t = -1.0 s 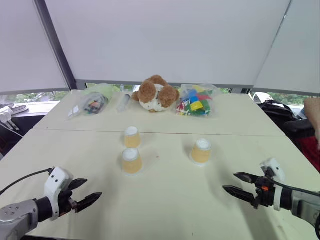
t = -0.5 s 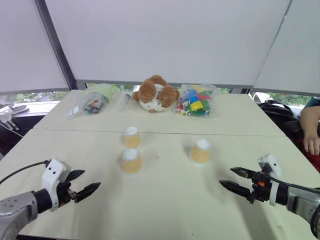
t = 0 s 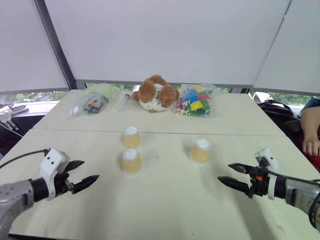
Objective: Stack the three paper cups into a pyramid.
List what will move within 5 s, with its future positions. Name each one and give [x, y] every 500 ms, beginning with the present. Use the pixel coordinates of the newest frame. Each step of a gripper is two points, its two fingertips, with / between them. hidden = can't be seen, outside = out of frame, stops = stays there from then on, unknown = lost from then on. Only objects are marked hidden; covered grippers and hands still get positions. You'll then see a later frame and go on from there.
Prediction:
tan and white paper cup: [132, 161] [132, 161] [137, 161] [160, 163] [167, 170] stops
tan and white paper cup: [132, 138] [132, 138] [133, 138] [136, 137] [136, 137] [136, 137] [136, 137] [136, 137] [132, 158] [142, 165] [147, 166]
left gripper: [85, 162]/[99, 175] [122, 147]/[131, 163] [137, 148]/[146, 160] [158, 147]/[168, 162] [158, 148]/[167, 165] [118, 128]/[129, 141] [127, 119]/[139, 130] [134, 125]/[143, 133] [132, 143]/[139, 155] [142, 149]/[150, 161] [148, 151]/[155, 163]
right gripper: [227, 165]/[217, 178] [209, 155]/[200, 171] [209, 156]/[200, 172] [217, 160]/[208, 178] [214, 160]/[206, 178] [211, 155]/[203, 173] [210, 151]/[202, 169] [211, 154]/[202, 172] [214, 154]/[205, 172] [213, 155]/[204, 173] [212, 157]/[203, 175]

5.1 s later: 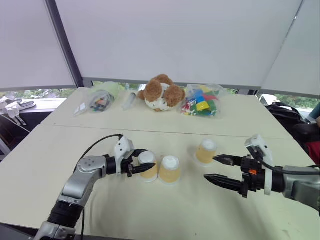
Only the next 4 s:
tan and white paper cup: [206, 152] [205, 152] [205, 152] [205, 152] [202, 143] [184, 117] [160, 147] [157, 151] [155, 154]
left gripper: [149, 151]/[156, 164] [137, 140]/[145, 160] [124, 149]/[129, 173] [124, 149]/[130, 171] [121, 147]/[129, 169] [115, 153]/[122, 175] stops
right gripper: [213, 158]/[203, 175] [215, 156]/[206, 173] [221, 139]/[206, 148] [213, 139]/[200, 148] [209, 131]/[197, 139] [191, 102]/[177, 114] [165, 130]/[153, 143] [161, 132]/[149, 148] [157, 134]/[146, 151]

